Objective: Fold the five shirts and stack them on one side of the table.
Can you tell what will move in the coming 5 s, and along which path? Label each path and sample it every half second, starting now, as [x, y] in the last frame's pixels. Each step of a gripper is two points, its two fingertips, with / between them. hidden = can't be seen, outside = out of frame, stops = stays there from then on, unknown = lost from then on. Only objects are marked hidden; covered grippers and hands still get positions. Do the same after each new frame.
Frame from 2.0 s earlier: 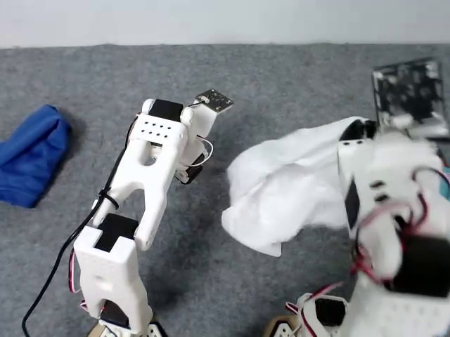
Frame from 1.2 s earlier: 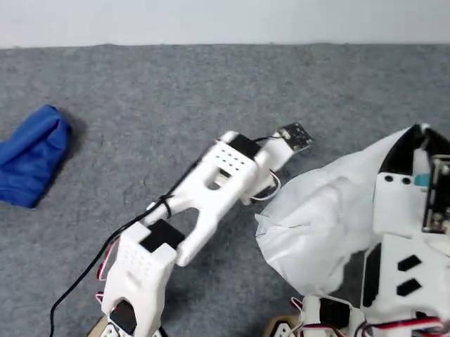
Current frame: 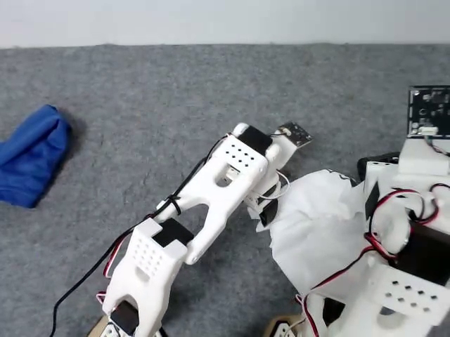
white shirt with cartoon print: [325, 232] [319, 224] [314, 217] [305, 209] [285, 204] [278, 207] [271, 211] [266, 214] stops
left gripper: [266, 225]/[257, 219] [254, 198]/[246, 193] [242, 171]/[235, 167] [224, 151]/[218, 148] [184, 160]/[177, 157] [191, 185]/[176, 178] [198, 210]/[175, 198] [202, 242]/[173, 221] [193, 253]/[172, 232] [180, 230]/[171, 222] [177, 231]/[168, 224]
right gripper: [361, 163]/[370, 160] [361, 163]/[370, 160] [361, 163]/[370, 160] [362, 163]/[371, 160] [367, 163]/[375, 160] [353, 170]/[361, 168] [340, 178]/[347, 176] [329, 184]/[336, 183] stops

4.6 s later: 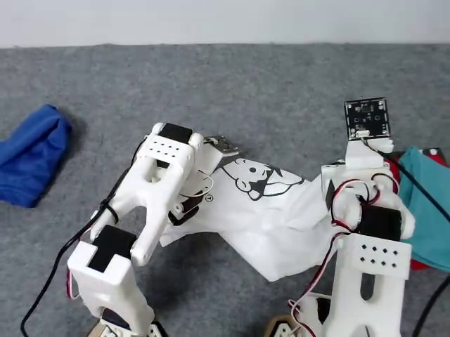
white shirt with cartoon print: [264, 212] [264, 212] [263, 213] [262, 212] [262, 208] [262, 196] [258, 178] [210, 202] [142, 246] stops
left gripper: [177, 225]/[171, 220] [177, 233]/[167, 225] [176, 240]/[164, 231] [174, 233]/[163, 225] [168, 201]/[162, 198] [155, 171]/[149, 168] [122, 146]/[114, 143] [72, 144]/[62, 137] [61, 162]/[51, 154] [83, 152]/[73, 147] [81, 150]/[73, 147]
right gripper: [328, 184]/[335, 183] [327, 184]/[334, 183] [326, 185]/[333, 184] [324, 184]/[331, 182] [325, 159]/[332, 157] [342, 104]/[350, 104] [387, 70]/[397, 71] [435, 108]/[441, 119] [391, 154]/[397, 168] [260, 172]/[272, 167] [179, 251]/[188, 237]

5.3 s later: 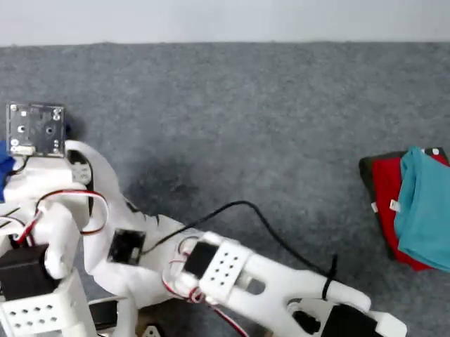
white shirt with cartoon print: [144, 246] [144, 246] [144, 246] [144, 245] [144, 244] [146, 240] [150, 235] [188, 193] [208, 184] [227, 174] [234, 152]
left gripper: [76, 152]/[69, 150] [79, 155]/[72, 153] [79, 155]/[72, 153] [79, 155]/[72, 153] [78, 155]/[71, 153] [79, 155]/[72, 153] [80, 157]/[73, 154] [82, 123]/[73, 119] [84, 114]/[74, 111] [86, 106]/[75, 102] [103, 85]/[93, 82]
right gripper: [158, 274]/[165, 256] [144, 277]/[151, 260] [134, 285]/[140, 270] [127, 288]/[131, 275] [134, 269]/[137, 262] [155, 235]/[158, 230] [198, 200]/[204, 195] [292, 84]/[305, 81] [323, 69]/[337, 68] [354, 55]/[368, 55] [355, 21]/[368, 22]

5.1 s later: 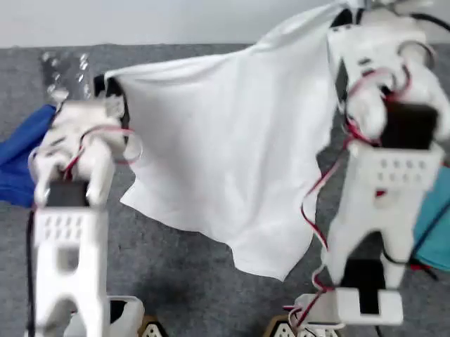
white shirt with cartoon print: [232, 144] [226, 144] [233, 137] [235, 143] [237, 149] [233, 142] [230, 138] [233, 151] [234, 172] [232, 183] [231, 186]
left gripper: [111, 77]/[101, 75] [143, 77]/[136, 76] [124, 58]/[115, 56] [116, 63]/[106, 61] [109, 68]/[98, 66] [124, 71]/[114, 70] [139, 81]/[131, 80] [133, 108]/[126, 106] [132, 156]/[124, 153] [136, 187]/[126, 183] [138, 187]/[127, 184]
right gripper: [347, 9]/[359, 9] [326, 13]/[336, 12] [360, 4]/[373, 4] [372, 5]/[386, 6] [384, 7]/[399, 9] [366, 11]/[378, 12] [343, 29]/[352, 28] [343, 75]/[351, 72] [329, 138]/[338, 136] [306, 187]/[316, 185] [299, 217]/[308, 213]

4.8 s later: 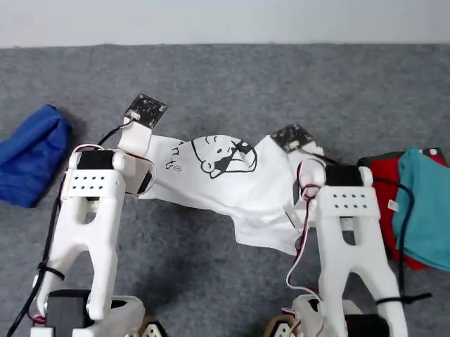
white shirt with cartoon print: [232, 184] [229, 190] [227, 191] [227, 191] [227, 191] [221, 183] [221, 180] [221, 180] [221, 178] [224, 192] [227, 215]
left gripper: [137, 192]/[127, 188] [139, 179]/[127, 177] [147, 197]/[128, 196] [144, 216]/[127, 211] [138, 220]/[128, 215] [132, 202]/[124, 200] [135, 209]/[126, 206] [149, 224]/[130, 218] [141, 215]/[129, 211] [132, 206]/[124, 202] [124, 195]/[117, 192]
right gripper: [292, 221]/[302, 216] [309, 211]/[316, 208] [295, 235]/[305, 231] [286, 260]/[300, 252] [286, 258]/[295, 253] [295, 221]/[302, 218] [295, 213]/[302, 210] [295, 213]/[302, 210] [296, 213]/[303, 210] [297, 229]/[304, 226] [298, 255]/[305, 251]

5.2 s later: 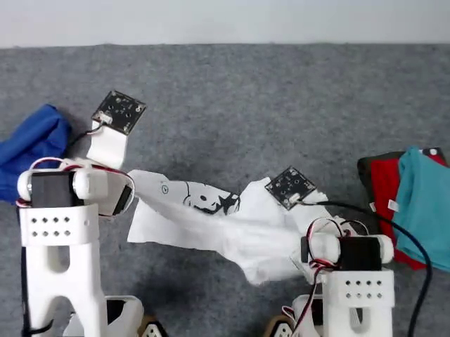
white shirt with cartoon print: [229, 225] [231, 230] [233, 233] [234, 233] [234, 233] [234, 233] [234, 233] [235, 233] [236, 233] [238, 228] [238, 211]
left gripper: [121, 191]/[115, 188] [137, 208]/[131, 204] [143, 214]/[137, 211] [144, 215]/[138, 212] [145, 216]/[139, 213] [145, 216]/[139, 213] [145, 216]/[139, 213] [145, 216]/[139, 213] [145, 216]/[139, 213] [145, 213]/[139, 209] [148, 146]/[141, 144]
right gripper: [299, 265]/[306, 262] [284, 276]/[293, 271] [271, 284]/[283, 279] [267, 285]/[279, 281] [266, 284]/[278, 281] [265, 282]/[278, 282] [264, 281]/[278, 284] [253, 279]/[266, 283] [247, 278]/[256, 279] [274, 222]/[280, 219] [294, 137]/[302, 133]

